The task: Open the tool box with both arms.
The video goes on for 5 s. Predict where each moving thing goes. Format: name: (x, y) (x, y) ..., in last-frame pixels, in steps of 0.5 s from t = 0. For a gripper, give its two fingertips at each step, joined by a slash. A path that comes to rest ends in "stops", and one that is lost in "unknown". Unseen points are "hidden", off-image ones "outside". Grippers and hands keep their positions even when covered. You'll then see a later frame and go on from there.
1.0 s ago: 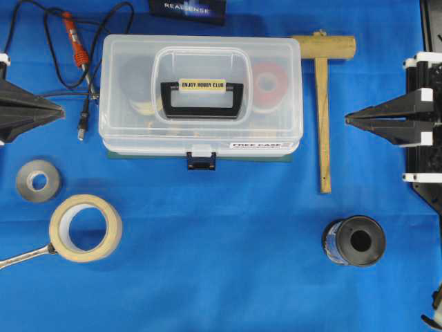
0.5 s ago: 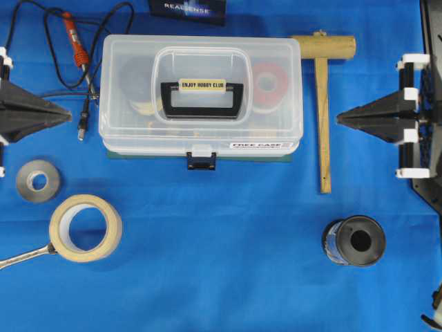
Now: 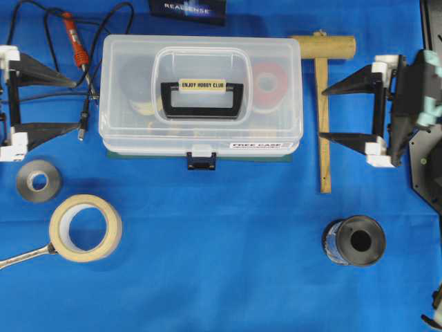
clear plastic toolbox lid: (201, 89) (201, 89) (201, 89) (201, 85) (201, 80) (201, 72) (201, 59) (200, 45) (201, 29) (204, 18) (205, 11)
robot's left gripper: (73, 80)/(78, 129) (89, 88)/(96, 132) (96, 82)/(103, 127) (97, 82)/(104, 127) (96, 75)/(105, 121) (86, 51)/(99, 98) (84, 40)/(99, 86) (74, 13)/(94, 58) outside/(92, 26) outside outside
robot's right gripper: (322, 138)/(328, 90) (311, 134)/(320, 90) (299, 129)/(308, 85) (297, 128)/(307, 84) (298, 123)/(307, 78) (303, 103)/(316, 56) (303, 87)/(318, 41) (305, 62)/(325, 17) (308, 29)/outside (310, 2)/outside outside

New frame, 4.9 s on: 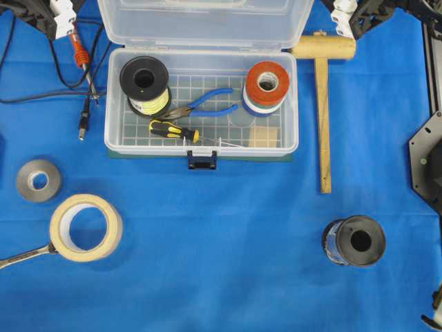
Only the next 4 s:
robot's left gripper: outside outside outside outside (43, 14)/(64, 61) (66, 79)/(69, 131) (56, 95)/(55, 147) (46, 105)/(44, 154) (46, 105)/(44, 155)
robot's right gripper: outside outside outside outside (331, 57)/(353, 14) (319, 128)/(326, 78) (341, 133)/(347, 82) (348, 140)/(354, 92) (348, 141)/(354, 93)

